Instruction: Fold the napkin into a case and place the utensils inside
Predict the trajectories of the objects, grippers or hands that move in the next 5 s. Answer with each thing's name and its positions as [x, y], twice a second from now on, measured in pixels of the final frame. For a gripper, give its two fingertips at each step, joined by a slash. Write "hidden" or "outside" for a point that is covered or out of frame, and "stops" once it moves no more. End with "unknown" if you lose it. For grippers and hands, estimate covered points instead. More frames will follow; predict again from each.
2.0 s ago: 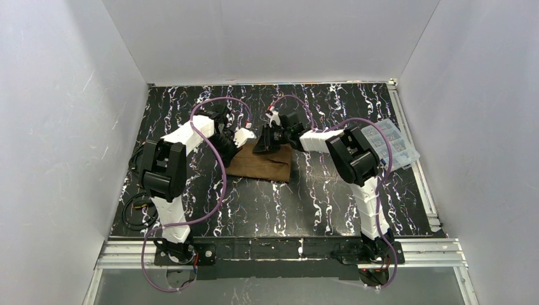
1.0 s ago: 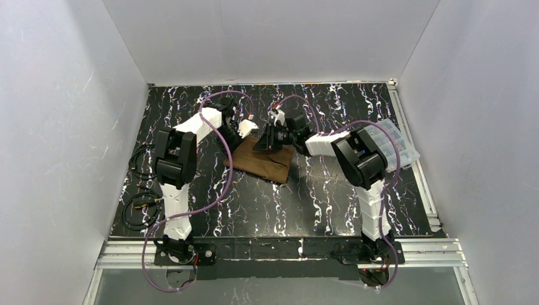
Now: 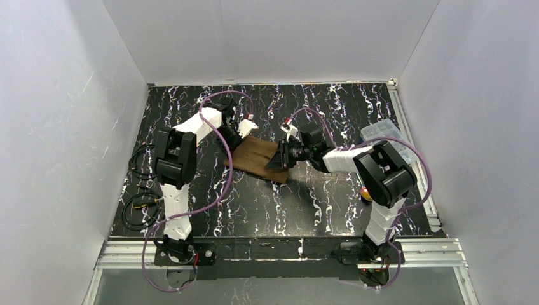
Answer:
left gripper: [229, 153]/[233, 151] [228, 153]/[232, 150] [225, 151]/[229, 149] [231, 160]/[235, 157] [231, 159]/[235, 157] [238, 161]/[243, 159] [250, 164]/[255, 163] [261, 176]/[266, 174] [255, 177]/[260, 176] [244, 167]/[248, 165] [232, 165]/[236, 164]

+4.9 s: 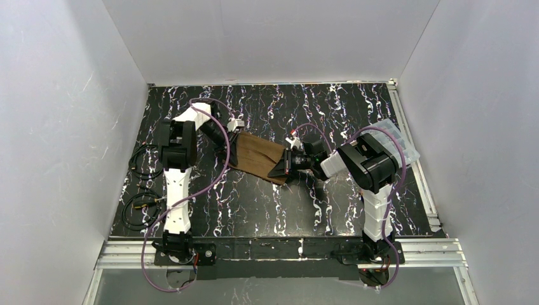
brown cloth napkin: [259, 158] [259, 158] [259, 158] [259, 158] [261, 158] [262, 160] [260, 168] [260, 172] stops
left gripper: [232, 166]/[237, 165] [226, 158]/[231, 156] [220, 149]/[224, 148] [218, 148]/[223, 147] [223, 158]/[229, 158] [229, 153]/[234, 151] [246, 147]/[250, 145] [249, 158]/[254, 157] [247, 180]/[252, 179] [245, 188]/[251, 187] [244, 188]/[250, 187]
right gripper: [268, 175]/[271, 178] [268, 165]/[271, 167] [267, 154]/[271, 157] [272, 147]/[276, 150] [286, 146]/[290, 149] [288, 163]/[292, 167] [274, 188]/[278, 193] [274, 183]/[278, 188] [280, 163]/[284, 167] [284, 157]/[287, 160] [283, 154]/[287, 157]

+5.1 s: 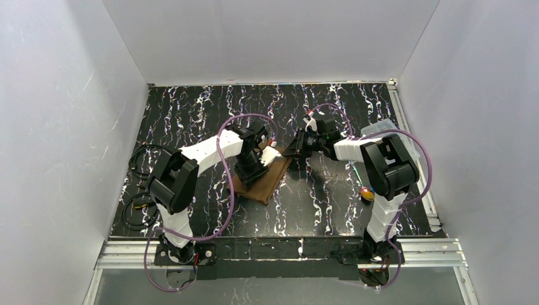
left gripper: [244, 188]/[249, 187] [241, 189]/[246, 189] [241, 191]/[246, 190] [239, 192]/[244, 191] [237, 192]/[242, 192] [236, 192]/[241, 193] [236, 192]/[241, 193] [235, 192]/[240, 193] [237, 183]/[257, 178] [236, 179]/[264, 166] [236, 189]/[263, 176]
right gripper: [283, 153]/[286, 156] [282, 159]/[286, 162] [283, 160]/[286, 163] [283, 160]/[286, 163] [283, 160]/[286, 163] [284, 160]/[287, 162] [277, 146]/[280, 149] [269, 143]/[273, 146] [273, 149]/[277, 152] [275, 147]/[279, 150] [278, 147]/[282, 150]

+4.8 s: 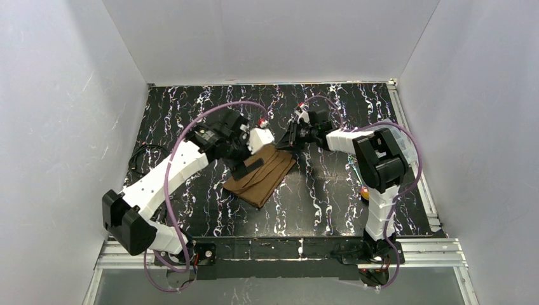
brown cloth napkin: [261, 175] [261, 175] [262, 173] [264, 172] [272, 177] stops
left gripper: [234, 179]/[263, 163] [238, 205]/[264, 199] [237, 205]/[255, 204] [231, 183]/[238, 185] [236, 174]/[243, 178] [238, 173]/[249, 182] [220, 177]/[239, 176] [233, 167]/[238, 167] [235, 169]/[239, 168] stops
right gripper: [276, 146]/[280, 149] [281, 148]/[285, 151] [288, 156]/[291, 159] [295, 169]/[299, 172] [303, 169]/[307, 172] [281, 155]/[285, 157] [280, 160]/[284, 162] [280, 168]/[283, 171] [267, 177]/[271, 180] [259, 186]/[263, 188] [259, 190]/[263, 193]

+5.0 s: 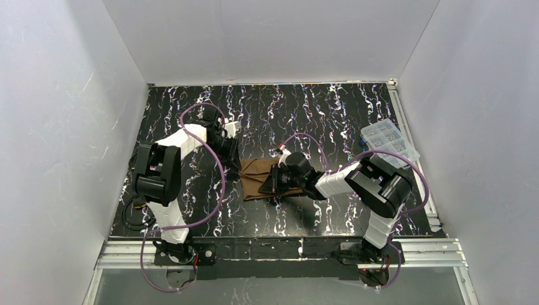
left gripper: [237, 171]/[241, 170] [238, 176]/[243, 176] [237, 181]/[243, 181] [237, 183]/[243, 183] [238, 183]/[243, 183] [238, 182]/[243, 182] [238, 175]/[243, 175] [239, 173]/[244, 172] [237, 173]/[242, 173] [234, 174]/[240, 174] [242, 183]/[248, 183]
right gripper: [259, 190]/[263, 193] [259, 191]/[263, 195] [257, 192]/[261, 195] [251, 176]/[255, 178] [248, 170]/[252, 173] [247, 169]/[251, 172] [248, 170]/[252, 173] [249, 170]/[253, 174] [250, 170]/[253, 173] [250, 169]/[253, 173] [266, 155]/[270, 158]

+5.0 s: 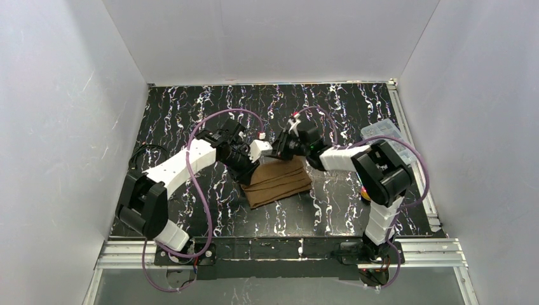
left gripper: [243, 184]/[248, 184] [242, 187]/[248, 187] [236, 186]/[242, 186] [214, 169]/[231, 166] [227, 188]/[235, 193] [237, 197]/[244, 202] [242, 201]/[248, 206] [243, 201]/[249, 206] [242, 193]/[248, 198] [242, 194]/[248, 199] [248, 196]/[253, 201]
right gripper: [267, 153]/[271, 157] [287, 164]/[291, 168] [292, 159]/[296, 163] [274, 180]/[286, 191] [260, 171]/[265, 175] [263, 178]/[268, 181] [265, 183]/[270, 185] stops

